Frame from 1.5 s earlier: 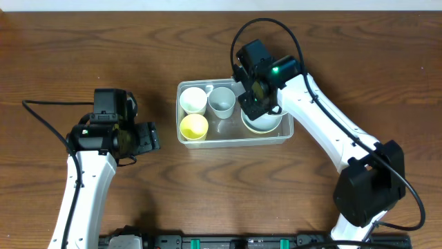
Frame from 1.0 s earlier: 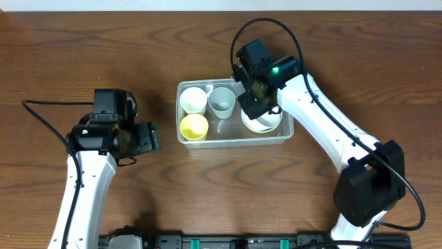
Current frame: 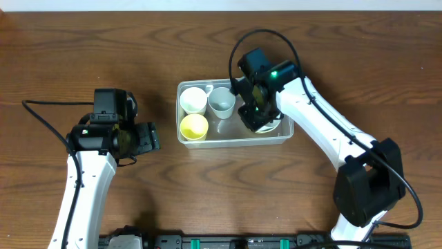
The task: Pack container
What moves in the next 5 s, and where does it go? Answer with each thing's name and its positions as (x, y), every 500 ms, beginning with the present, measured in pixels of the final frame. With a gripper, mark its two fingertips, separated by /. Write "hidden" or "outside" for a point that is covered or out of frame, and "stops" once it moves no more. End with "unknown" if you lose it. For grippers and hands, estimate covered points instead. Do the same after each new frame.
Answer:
robot's right gripper: (247, 126)/(256, 120) (253, 123)/(253, 123) (255, 122)/(264, 116) (251, 121)/(269, 109) (312, 66)/(353, 66) (364, 113)/(404, 124) (356, 132)/(396, 143) (347, 145)/(385, 156) (345, 127)/(380, 117) (350, 146)/(381, 136) (353, 161)/(384, 152)

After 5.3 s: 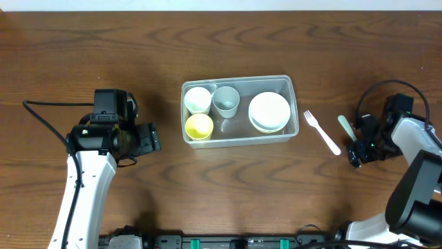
mint green plastic spoon: (354, 139) (354, 139) (353, 135) (352, 117) (351, 98) (328, 82) (250, 106) (244, 115) (241, 126) (242, 136) (242, 136)
robot's right gripper: (351, 162)/(381, 154) (348, 159)/(374, 153) (352, 157)/(368, 153) (355, 156)/(365, 154) (355, 148)/(364, 147) (330, 94)/(340, 89) (269, 117)/(272, 107) (261, 128)/(262, 118) (260, 132)/(263, 116) (259, 133)/(263, 112) (303, 90)/(329, 71)

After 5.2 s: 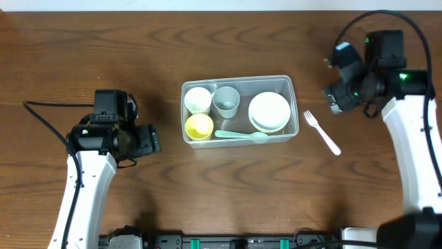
white plastic fork: (323, 133) (323, 133) (323, 133) (323, 133) (323, 133) (323, 133) (324, 129) (325, 120) hidden hidden hidden
robot's right gripper: (327, 98)/(354, 85) (316, 127)/(335, 112) (309, 139)/(325, 124) (311, 142)/(327, 127) (315, 138)/(327, 128) (320, 132)/(323, 130) (320, 131)/(322, 129) (326, 104)/(328, 103) (268, 105)/(268, 103) (241, 126)/(241, 125) (240, 134)/(241, 117)

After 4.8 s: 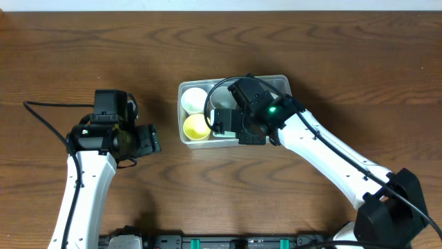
robot's left gripper: (128, 149)/(156, 142) (128, 149)/(156, 142) (129, 128)/(158, 122) (128, 108)/(165, 106) (126, 120)/(164, 118) (121, 165)/(159, 163) stops
robot's right gripper: (240, 131)/(241, 120) (234, 130)/(240, 108) (293, 78)/(328, 72) (332, 86)/(369, 92) (336, 98)/(376, 105) (319, 153)/(357, 159) (321, 152)/(358, 159) (321, 154)/(358, 161) (321, 140)/(360, 138) (320, 136)/(362, 130) (315, 142)/(355, 135)

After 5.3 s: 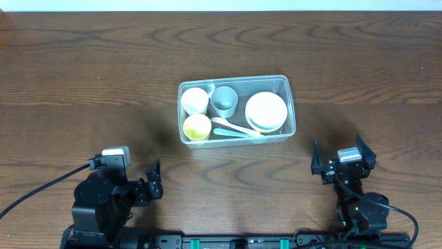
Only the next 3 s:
robot's left gripper: (119, 164)/(157, 162) (118, 167)/(156, 164) (117, 160)/(154, 156) (117, 137)/(153, 136) (119, 141)/(156, 140) stops

